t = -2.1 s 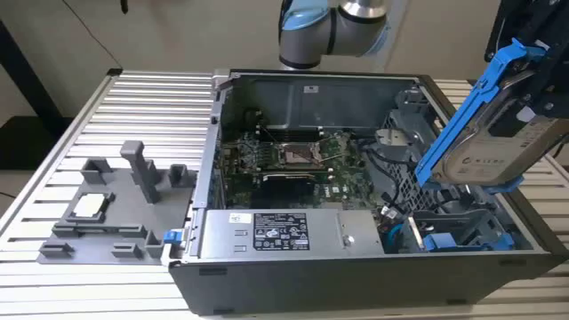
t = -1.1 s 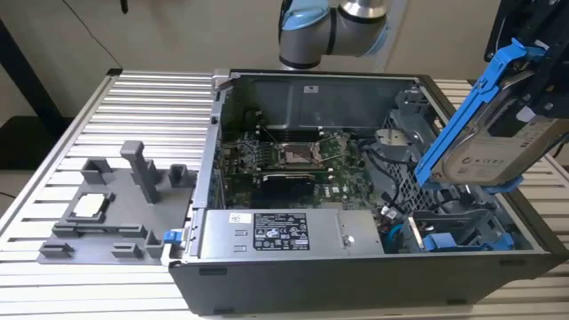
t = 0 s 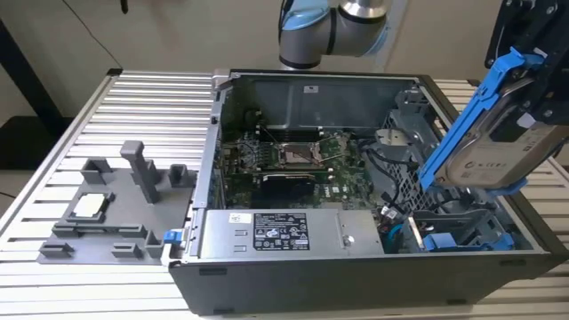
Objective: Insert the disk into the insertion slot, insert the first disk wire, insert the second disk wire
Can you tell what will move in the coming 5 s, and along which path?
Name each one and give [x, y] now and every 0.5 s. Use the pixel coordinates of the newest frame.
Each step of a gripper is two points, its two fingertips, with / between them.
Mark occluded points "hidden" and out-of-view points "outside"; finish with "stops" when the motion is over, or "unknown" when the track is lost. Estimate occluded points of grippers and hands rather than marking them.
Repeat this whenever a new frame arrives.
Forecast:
hard disk in blue caddy: [510, 134] [510, 138] [507, 145] [504, 151] [501, 159] [499, 168] [499, 173] [498, 178] [496, 183] [494, 186] [491, 190]
gripper: [486, 123]/[500, 138] [486, 128]/[499, 143] [483, 133]/[497, 149] [480, 139]/[493, 155] [476, 149]/[489, 165] [477, 156]/[490, 172] [476, 161]/[490, 177] [476, 166]/[490, 182] [475, 169]/[489, 186] [474, 173]/[487, 190] [472, 176]/[484, 193]

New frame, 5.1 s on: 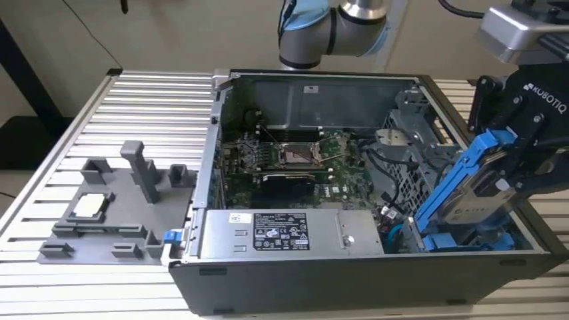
hard disk in blue caddy: [491, 190] [489, 193] [487, 196] [485, 198] [482, 202] [478, 205] [475, 209] [471, 213] [466, 218] [461, 224] [447, 237]
gripper: [472, 176]/[484, 193] [471, 177]/[483, 194] [470, 179]/[482, 196] [467, 184]/[479, 200] [463, 188]/[474, 205] [459, 193]/[470, 209] [456, 198]/[466, 214] [453, 201]/[463, 217] [453, 201]/[463, 217] [452, 198]/[465, 220] [455, 193]/[470, 215]

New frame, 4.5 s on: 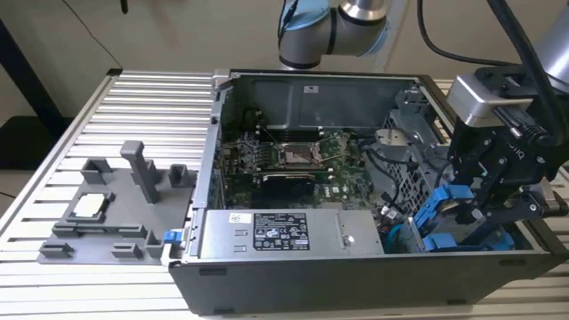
hard disk in blue caddy: [461, 224] [447, 237] [442, 242] stops
gripper: [452, 198]/[465, 220] [455, 193]/[470, 215] [467, 182]/[487, 209] [491, 176]/[513, 203] [490, 173]/[512, 199] [487, 172]/[508, 198] [491, 173]/[512, 198] [493, 173]/[514, 198] [493, 173]/[514, 198] [497, 178]/[510, 194] [501, 183]/[506, 189]

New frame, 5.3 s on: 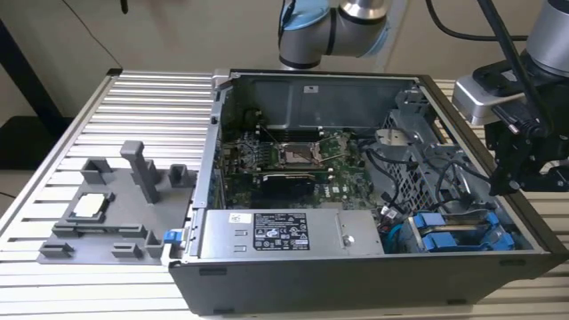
black disk wire with connector: [461, 175] [460, 175] [457, 177] [454, 180] [452, 181] [452, 182] [450, 184] [450, 186] stops
gripper: [501, 183]/[506, 189] [500, 184]/[505, 190] [495, 186]/[500, 192] [487, 188]/[491, 194] [487, 190]/[492, 196] [487, 193]/[491, 199] [482, 196]/[487, 202] [480, 200]/[484, 206] [479, 204]/[483, 210] stops

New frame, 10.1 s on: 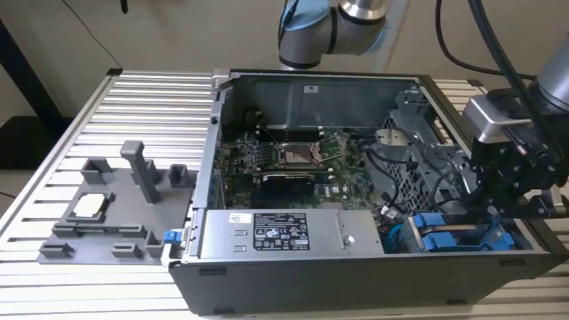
gripper: [476, 203]/[483, 214] [484, 194]/[492, 205] [492, 184]/[500, 195] [495, 180]/[503, 191] [489, 172]/[497, 183] [482, 164]/[490, 174] [477, 157]/[484, 166] [471, 153]/[478, 162] [457, 153]/[463, 163] [440, 153]/[446, 163] [425, 152]/[430, 162]

